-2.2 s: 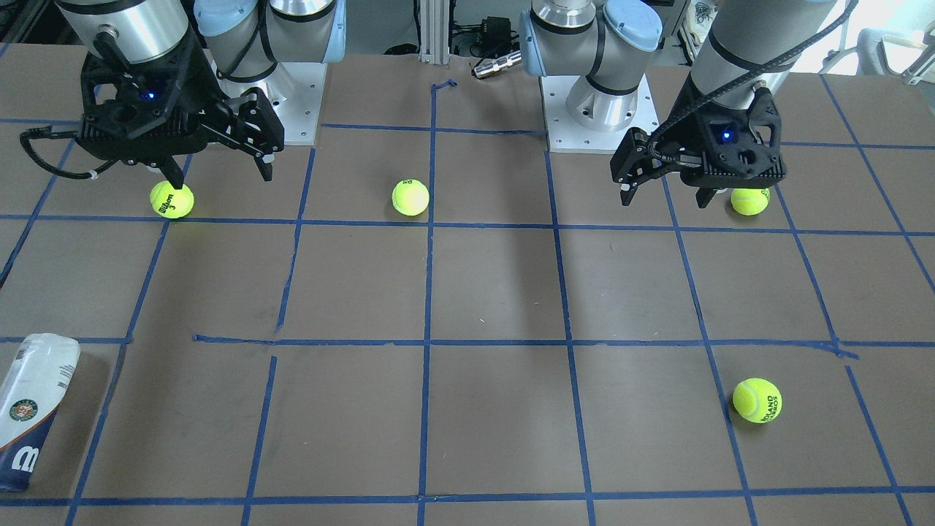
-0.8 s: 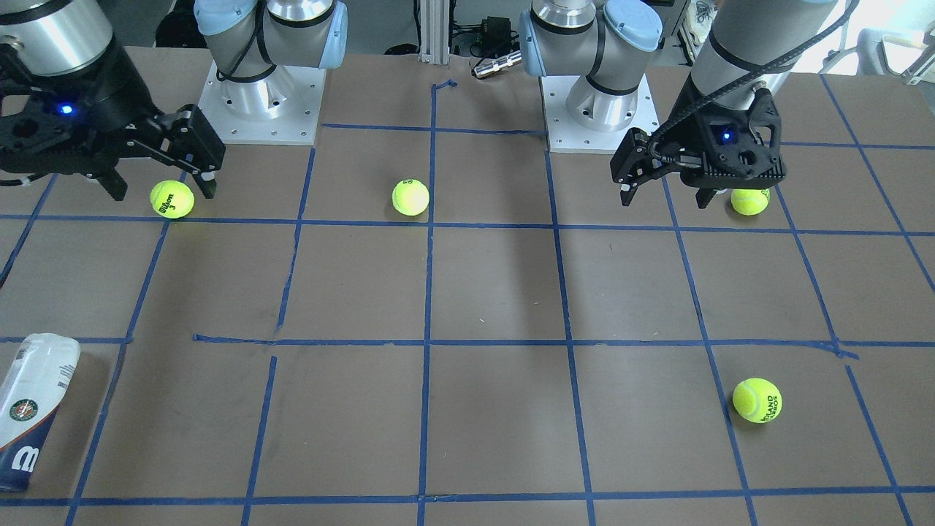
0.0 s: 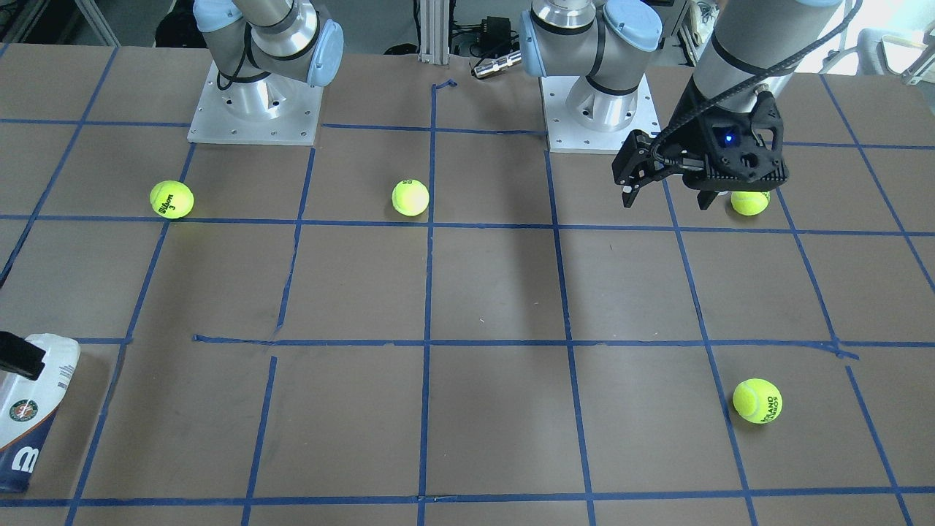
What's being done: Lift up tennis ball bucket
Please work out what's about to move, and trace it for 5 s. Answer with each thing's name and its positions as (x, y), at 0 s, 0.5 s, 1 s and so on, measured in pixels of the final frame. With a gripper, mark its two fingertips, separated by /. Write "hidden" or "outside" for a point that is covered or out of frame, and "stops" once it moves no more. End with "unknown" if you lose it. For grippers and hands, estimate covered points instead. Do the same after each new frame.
white and blue tennis ball can: (32, 411) (32, 411) (32, 411) (32, 411) (31, 409) (30, 408) (75, 400) (176, 383) (276, 366) (357, 350) (412, 334)
robot's left gripper: (696, 204)/(627, 203) (696, 204)/(627, 203) (696, 204)/(627, 203) (696, 204)/(627, 203) (696, 204)/(627, 203) (697, 204)/(628, 202) (697, 204)/(628, 202) (704, 203)/(634, 202) (756, 204)/(689, 208) (801, 205)/(735, 209) (810, 207)/(745, 210)
robot's right gripper: (32, 378)/outside (33, 409)/outside (42, 413)/outside (52, 412)/outside (63, 408)/(4, 404) (63, 406)/(11, 404) (57, 393)/(15, 396) (116, 371)/(72, 395) (256, 353)/(225, 392) (385, 320)/(377, 359) (454, 302)/(456, 338)

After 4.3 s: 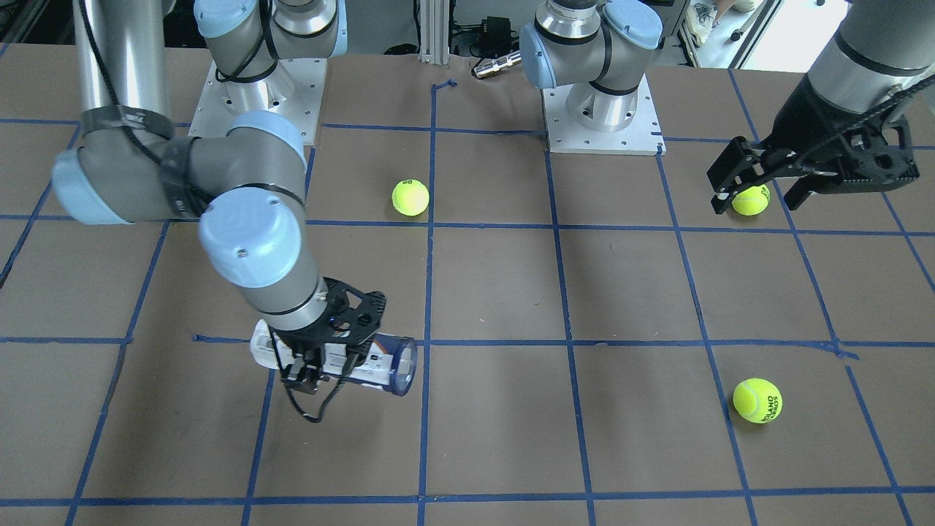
white and blue tennis ball can: (335, 357) (390, 341) (445, 325) (473, 319) (475, 323) stops
robot's left gripper: (782, 205)/(715, 209) (811, 206)/(745, 209) (810, 207)/(744, 210) (808, 208)/(743, 211) (807, 209)/(742, 213) (800, 218)/(737, 221) (764, 237)/(706, 236) (692, 271)/(647, 263) (636, 311)/(597, 299) (595, 329)/(566, 318) (570, 337)/(547, 329)
robot's right gripper: (337, 337)/(321, 376) (432, 304)/(432, 340) (464, 304)/(468, 338) (466, 306)/(469, 341) (464, 307)/(468, 346) (464, 305)/(468, 353) (454, 299)/(451, 351) (396, 275)/(371, 332) (328, 229)/(277, 281) (277, 183)/(199, 216) (249, 168)/(164, 176)

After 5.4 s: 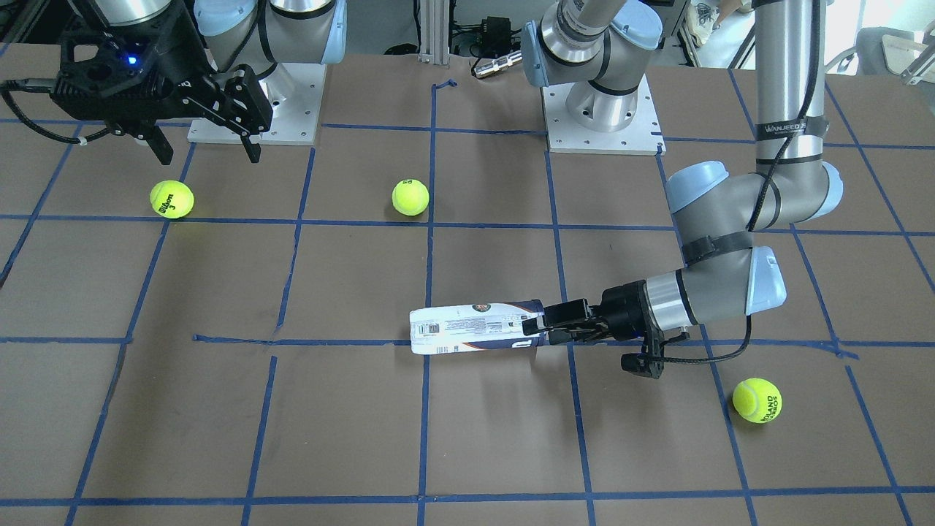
white and blue tennis ball can: (478, 327) (474, 325) (473, 324) (473, 324) (473, 325) (472, 328) (483, 339) (541, 386) (569, 408) stops
robot's left gripper: (548, 338)/(524, 329) (540, 335)/(515, 326) (542, 334)/(516, 324) (539, 327)/(513, 318) (524, 318)/(497, 309) (512, 321)/(496, 317) (519, 346)/(518, 346) (546, 377)/(546, 377) (572, 394)/(572, 394) (556, 394)/(556, 394) (561, 388)/(531, 387)

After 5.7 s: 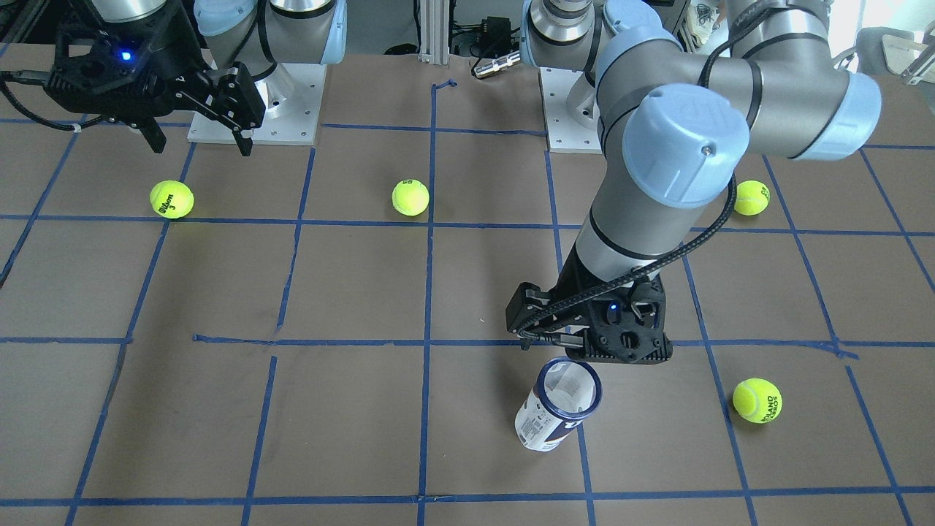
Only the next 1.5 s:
robot's left gripper: (596, 349)/(525, 346) (654, 309)/(578, 306) (685, 257)/(614, 254) (682, 215)/(614, 213)

